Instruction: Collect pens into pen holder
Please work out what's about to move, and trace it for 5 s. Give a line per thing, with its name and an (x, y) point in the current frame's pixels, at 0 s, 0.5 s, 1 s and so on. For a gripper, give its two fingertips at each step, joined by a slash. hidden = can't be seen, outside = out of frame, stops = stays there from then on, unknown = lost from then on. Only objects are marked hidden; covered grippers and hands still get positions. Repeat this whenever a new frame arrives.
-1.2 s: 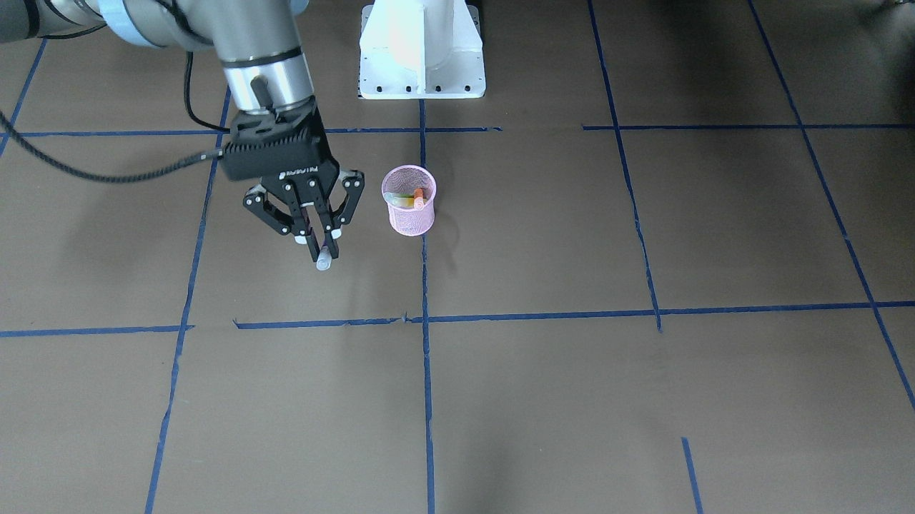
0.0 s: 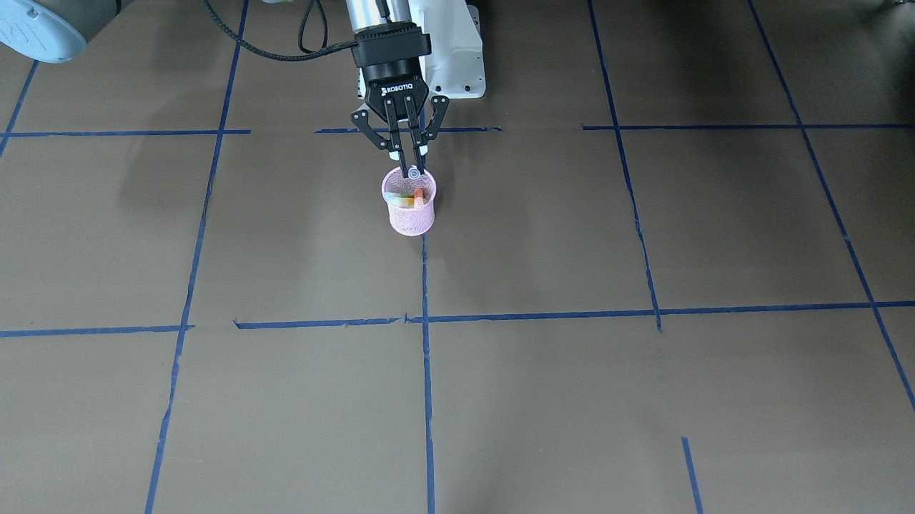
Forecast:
pale purple pen: (413, 173) (409, 173) (409, 180) (410, 187) (412, 195) (413, 203) stops
robot's right gripper: (423, 174)/(411, 177) (417, 174)/(406, 176) (416, 179)/(406, 181) (432, 175)/(391, 183) (396, 208)/(333, 219) (258, 258)/(186, 272) (8, 313)/outside outside outside outside outside

